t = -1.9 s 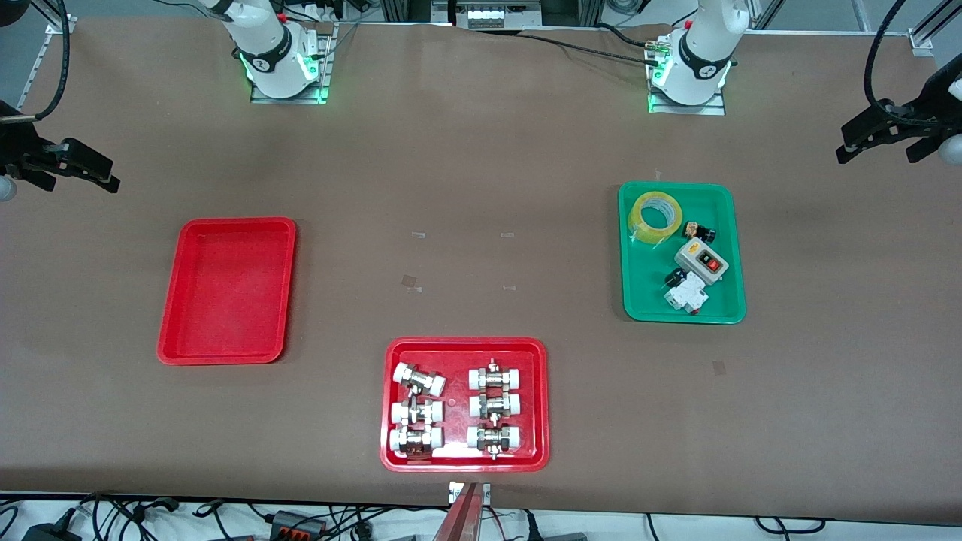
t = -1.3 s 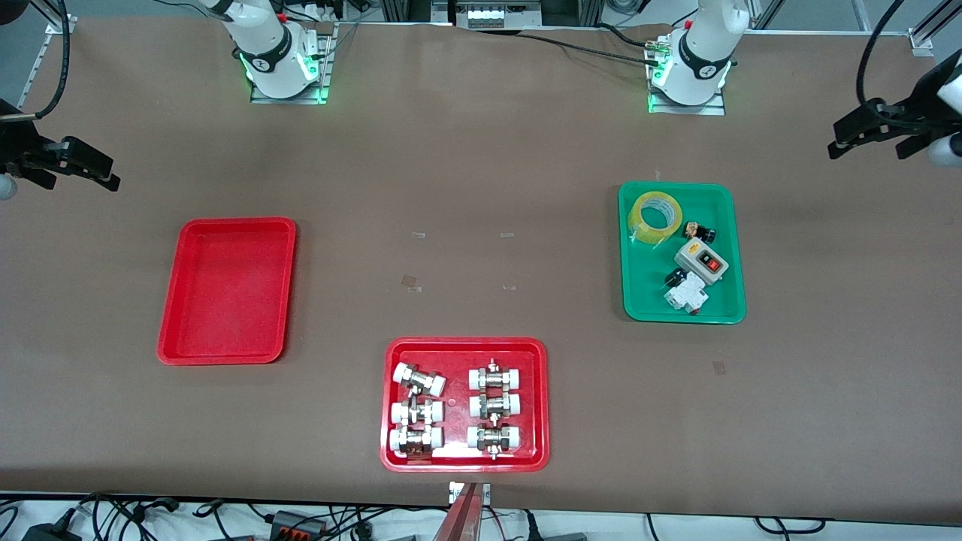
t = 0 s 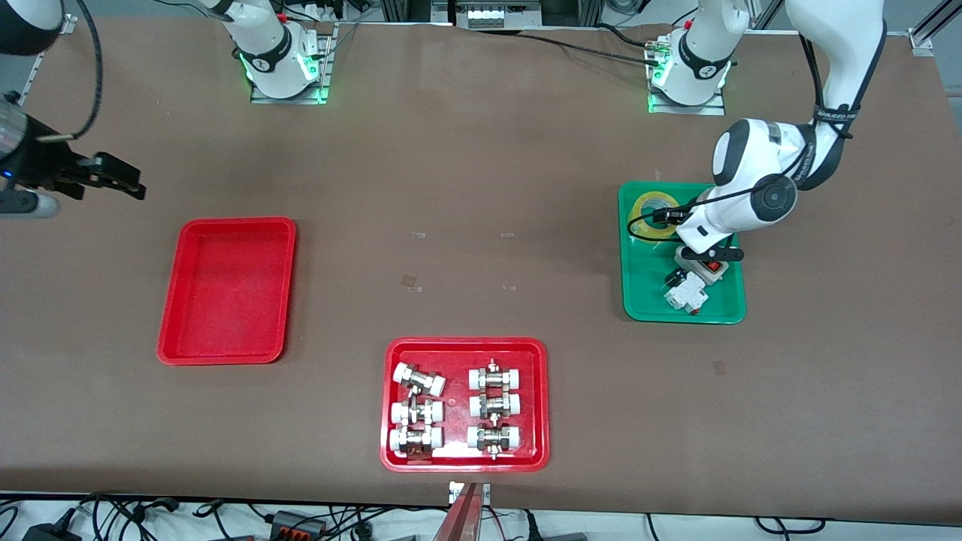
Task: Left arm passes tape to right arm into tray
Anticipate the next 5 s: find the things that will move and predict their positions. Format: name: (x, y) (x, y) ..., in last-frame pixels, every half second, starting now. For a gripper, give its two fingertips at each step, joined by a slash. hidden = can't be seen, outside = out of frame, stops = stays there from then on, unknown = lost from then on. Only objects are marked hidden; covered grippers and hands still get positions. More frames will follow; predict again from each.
yellow tape roll: (655, 216) (655, 216) (655, 213) (645, 208) (541, 191) (457, 184) (451, 189) stops
robot's left gripper: (659, 220)/(697, 221) (660, 210)/(685, 211) (670, 210)/(679, 210) (672, 204)/(681, 204) (558, 176)/(568, 174) (467, 174)/(477, 172) (471, 180)/(481, 178) stops
robot's right gripper: (85, 195)/(142, 195) (127, 220)/(182, 216) (129, 219)/(183, 215) (141, 218)/(194, 214) (183, 220)/(227, 214) (248, 218)/(278, 210) (307, 200)/(326, 182) (373, 197)/(395, 175) (409, 209)/(429, 189) (419, 207)/(440, 187) (430, 202)/(446, 187)

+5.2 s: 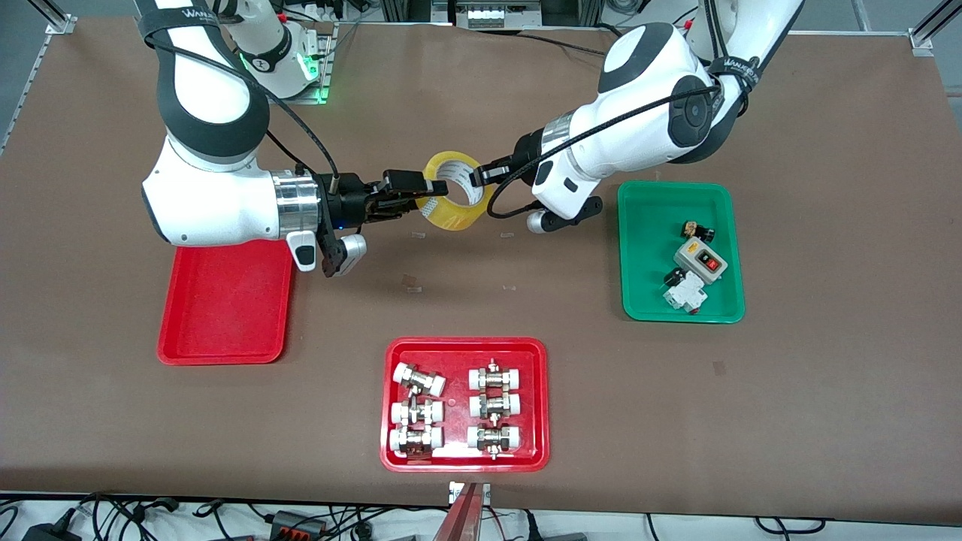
yellow tape roll: (454, 191) (454, 192) (451, 201) (380, 256) (294, 283) (238, 293) (232, 286) (231, 281) (228, 283) stops
robot's left gripper: (471, 180)/(481, 178) (467, 181)/(486, 176) (511, 189)/(554, 178) (615, 210)/(661, 194) (708, 223)/(758, 208) (797, 199)/(856, 192) (829, 181)/(890, 176) (836, 180)/(897, 174) (854, 173)/(918, 166) (846, 166)/(908, 162) (842, 165)/(903, 160)
robot's right gripper: (432, 201)/(446, 188) (432, 201)/(446, 189) (429, 209)/(441, 197) (370, 252)/(386, 243) (257, 290)/(271, 287) (216, 287)/(222, 284) (218, 278)/(221, 275) (219, 277)/(220, 273) (202, 284)/(206, 276) (205, 289)/(213, 280) (201, 294)/(214, 283)

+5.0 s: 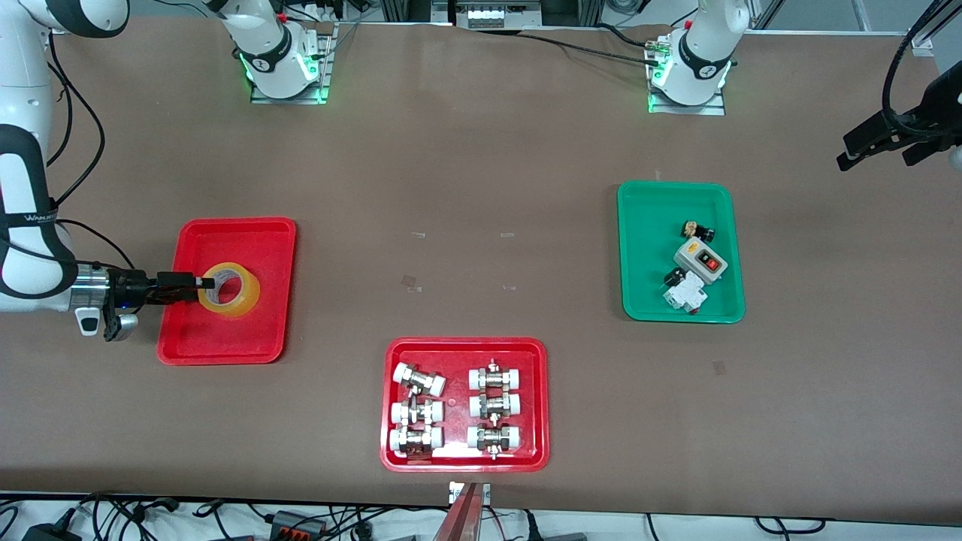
robot's left gripper: (842, 165)/(903, 160) (850, 165)/(913, 163) (849, 168)/(913, 166) (847, 166)/(910, 164) (844, 164)/(908, 165) (843, 165)/(908, 166) (838, 176)/(902, 178) stops
robot's right gripper: (200, 294)/(213, 283) (184, 303)/(210, 286) (136, 283)/(180, 274) (79, 255)/(133, 252) (51, 269)/(112, 269) (23, 237)/(86, 240) (60, 219)/(118, 221) (61, 200)/(119, 202) stops

